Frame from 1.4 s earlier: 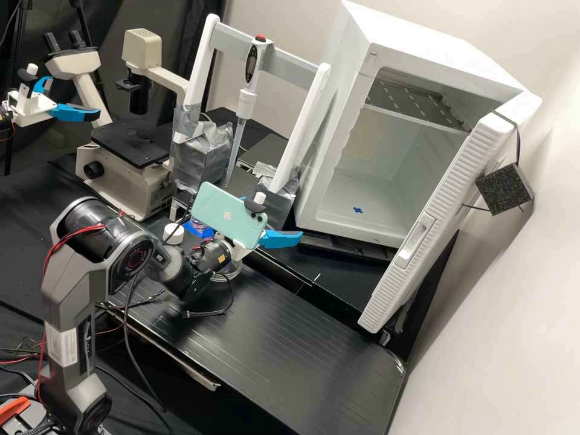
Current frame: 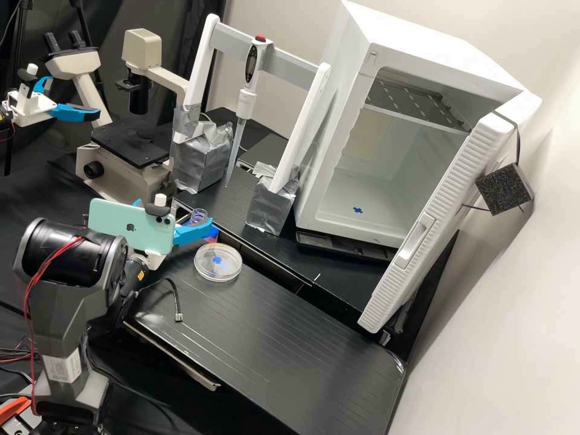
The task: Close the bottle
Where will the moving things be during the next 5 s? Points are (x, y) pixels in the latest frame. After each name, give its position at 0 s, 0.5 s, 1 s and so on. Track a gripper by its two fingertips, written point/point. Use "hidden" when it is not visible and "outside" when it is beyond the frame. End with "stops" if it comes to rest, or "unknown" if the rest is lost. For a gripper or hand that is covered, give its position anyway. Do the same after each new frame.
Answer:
white bottle cap: hidden hidden hidden (173, 233) (174, 233) (177, 230) (185, 218) (193, 206) (199, 201) (198, 208) (199, 208)
robot's right gripper: (197, 214)/(157, 203) (187, 221)/(165, 215) (188, 224)/(166, 217) (192, 225)/(170, 217) (192, 225)/(170, 217) (192, 225)/(170, 217) (191, 224)/(170, 217) (200, 207)/(178, 198) (214, 195)/(194, 187) (213, 202)/(194, 194) (214, 203)/(195, 195)

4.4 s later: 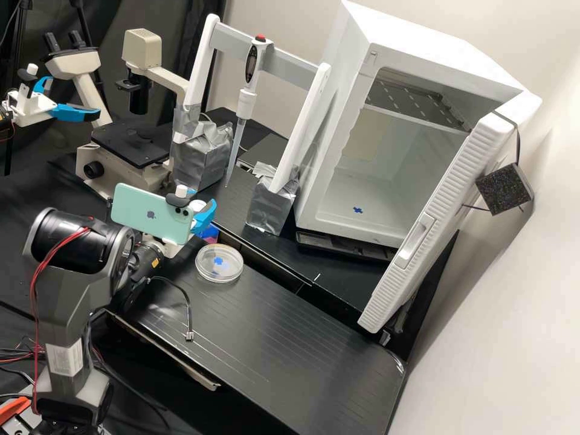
robot's right gripper: (213, 202)/(193, 194) (215, 203)/(195, 195) (211, 200)/(192, 192) (212, 198)/(192, 191) (217, 199)/(197, 191) (206, 199)/(186, 192) (213, 206)/(194, 198) (212, 207)/(192, 199) (215, 204)/(195, 196) (222, 211)/(186, 196) (222, 209)/(185, 194)

